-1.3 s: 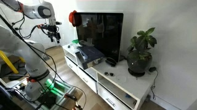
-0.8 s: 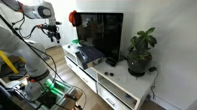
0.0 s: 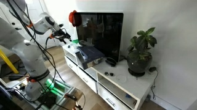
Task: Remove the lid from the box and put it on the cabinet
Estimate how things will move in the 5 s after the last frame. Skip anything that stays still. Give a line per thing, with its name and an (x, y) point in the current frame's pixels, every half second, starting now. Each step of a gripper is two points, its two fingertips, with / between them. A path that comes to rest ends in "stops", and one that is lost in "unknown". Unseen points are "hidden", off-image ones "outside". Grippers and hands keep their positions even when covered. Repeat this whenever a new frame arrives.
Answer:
blue cardboard box: (89, 59) (89, 59) (89, 59) (89, 59) (89, 59) (89, 59) (89, 59) (89, 59) (87, 60) (85, 60) (85, 60)
gripper: (71, 41)/(66, 43) (76, 43)/(73, 46) (77, 43)/(73, 47) (80, 43)/(77, 48) (81, 47)/(78, 52) (83, 48)/(81, 53) (84, 50)/(83, 53) (84, 50)/(84, 51) (83, 49)/(83, 49) (83, 46)/(83, 46) (84, 45)/(84, 45)

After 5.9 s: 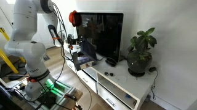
dark blue box lid: (89, 49) (90, 48) (91, 48) (89, 49) (88, 50) (86, 49) (79, 45) (74, 40) (73, 39) (72, 37) (71, 36)
blue cardboard box: (85, 60) (84, 61) (82, 65) (81, 73) (79, 81) (78, 83) stops
gripper: (86, 41)/(86, 41) (87, 40)/(87, 40) (87, 39)/(87, 39) (86, 39)/(86, 39) (84, 40)/(84, 40) (84, 40)/(84, 40) (75, 36)/(75, 36) (65, 31)/(65, 31) (65, 31)/(65, 31) (57, 29)/(57, 29) (57, 31)/(57, 31)

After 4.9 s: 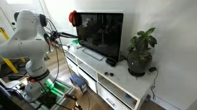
dark blue box lid: (70, 36) (71, 37) (71, 39) (72, 41) (72, 41) (73, 42) (74, 44) stops
gripper: (57, 30)/(57, 30) (59, 32)/(59, 32) (61, 34)/(61, 34) (62, 36)/(62, 36) (62, 36)/(62, 36) (64, 37)/(64, 37) (65, 39)/(65, 39) (65, 40)/(65, 40) (65, 42)/(65, 42) (66, 44)/(66, 45) (67, 45)/(68, 48)

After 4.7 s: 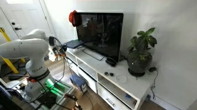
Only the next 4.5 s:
gripper: (66, 44)/(67, 46) (67, 45)/(68, 49) (67, 45)/(68, 49) (68, 44)/(68, 48) (65, 45)/(65, 49) (62, 45)/(62, 49) (56, 42)/(56, 47) (54, 40)/(53, 45) (52, 37)/(49, 41) (54, 37)/(50, 40)

